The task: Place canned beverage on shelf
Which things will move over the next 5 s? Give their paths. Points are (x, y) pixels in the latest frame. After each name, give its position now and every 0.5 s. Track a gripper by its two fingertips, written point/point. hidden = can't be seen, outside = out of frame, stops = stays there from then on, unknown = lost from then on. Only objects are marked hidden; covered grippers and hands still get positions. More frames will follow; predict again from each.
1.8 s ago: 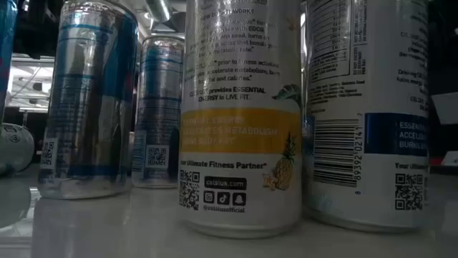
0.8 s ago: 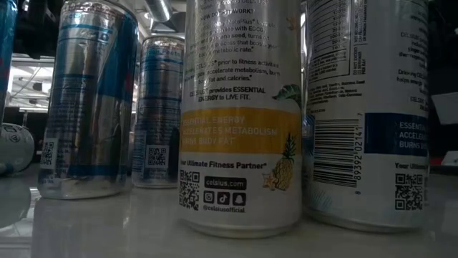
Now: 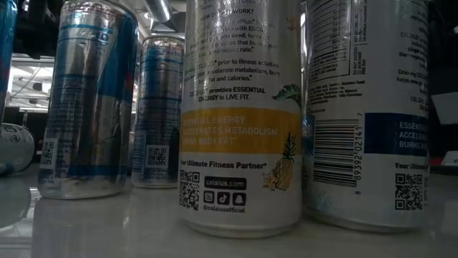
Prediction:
robot's right gripper: (381, 49)/(377, 52) (381, 23)/(368, 42) (386, 13)/(364, 49) outside/(367, 19) outside/(367, 3) outside/(366, 16) (361, 21)/(377, 32) (366, 40)/(384, 48) (360, 71)/(382, 72) (362, 87)/(386, 91) (358, 101)/(382, 103)

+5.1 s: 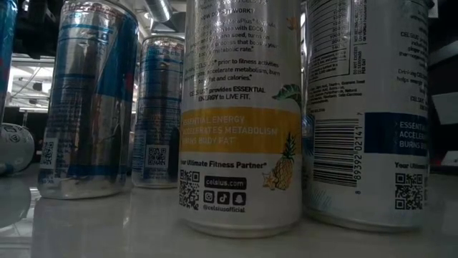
robot's left gripper: (123, 47)/(123, 47) (123, 47)/(123, 47) (123, 47)/(123, 47) (123, 47)/(123, 47) (123, 36)/(123, 36) (123, 24)/(123, 24) (128, 20)/(128, 20) (145, 13)/(145, 13) outside (209, 6)/(209, 6) (215, 13)/(215, 13)
robot's right gripper: (358, 104)/(382, 105) (365, 115)/(388, 113) (368, 114)/(384, 114) (369, 91)/(384, 91) (354, 32)/(367, 38) (312, 14)/(321, 24) (283, 55)/(291, 63) (278, 78)/(286, 83) (272, 84)/(280, 87) (270, 92)/(278, 95) (269, 92)/(279, 96)

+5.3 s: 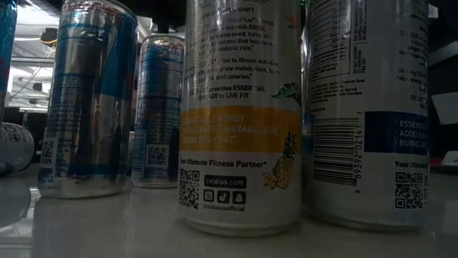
robot's left gripper: (215, 13)/(215, 13) (215, 12)/(215, 12) outside (259, 22)/(259, 22) (264, 65)/(264, 65) (264, 86)/(264, 86) (261, 88)/(261, 88) (258, 89)/(258, 89) (253, 91)/(253, 91) (254, 91)/(254, 91) (260, 88)/(260, 88)
robot's right gripper: (269, 92)/(279, 96) (273, 70)/(283, 76) (301, 30)/(311, 36) (316, 41)/(326, 44) (303, 66)/(313, 63) (287, 83)/(296, 79) (285, 84)/(291, 81) (283, 82)/(288, 82) (282, 80)/(286, 81) (286, 78)/(292, 76) (276, 87)/(283, 83)

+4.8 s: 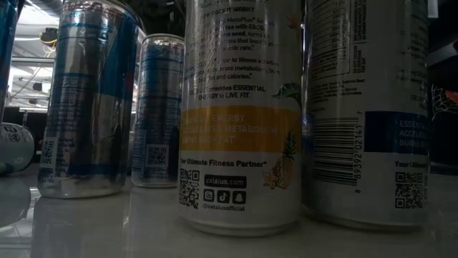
robot's left gripper: (258, 90)/(258, 90) (258, 90)/(258, 90) (251, 94)/(251, 94) (247, 96)/(247, 96) (245, 101)/(245, 101) (255, 95)/(255, 95) (253, 96)/(253, 96) (251, 96)/(251, 96) (247, 94)/(247, 94) stops
robot's right gripper: (283, 82)/(289, 79) (275, 90)/(281, 86) (274, 90)/(279, 88) (273, 88)/(275, 89) (283, 88)/(287, 84) (274, 80)/(280, 77) (273, 80)/(279, 76) (270, 96)/(275, 92) (275, 100)/(278, 96) (277, 98)/(279, 95) (273, 66)/(276, 67)

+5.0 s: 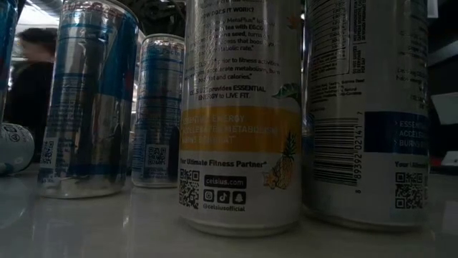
robot's right gripper: (273, 66)/(276, 67) (261, 59)/(261, 62) (255, 75)/(256, 77) (256, 77)/(257, 81) (255, 88)/(255, 92) (255, 91)/(256, 95) (256, 91)/(256, 94) (263, 86)/(264, 89) (283, 88)/(285, 91) (285, 94)/(288, 97) (285, 99)/(289, 101)

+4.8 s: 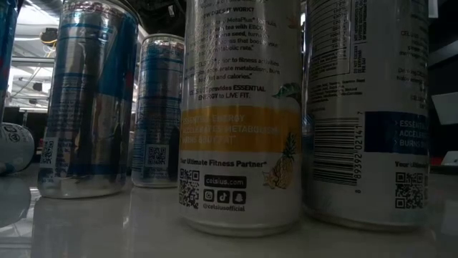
robot's left gripper: (250, 90)/(250, 90) (250, 90)/(250, 90) (250, 90)/(250, 90) (250, 90)/(251, 90) (251, 90)/(251, 90) (246, 67)/(246, 67) (214, 32)/(214, 32) (195, 20)/(195, 20) (195, 18)/(195, 18) (195, 17)/(195, 17) (204, 51)/(204, 51)
robot's right gripper: (285, 98)/(288, 101) (285, 98)/(288, 101) (285, 94)/(289, 98) (287, 72)/(289, 77) (288, 53)/(287, 64) (281, 26)/(273, 41) (271, 2)/(259, 20) outside/(251, 18) (260, 18)/(239, 32) (252, 51)/(235, 58) (258, 74)/(245, 75)

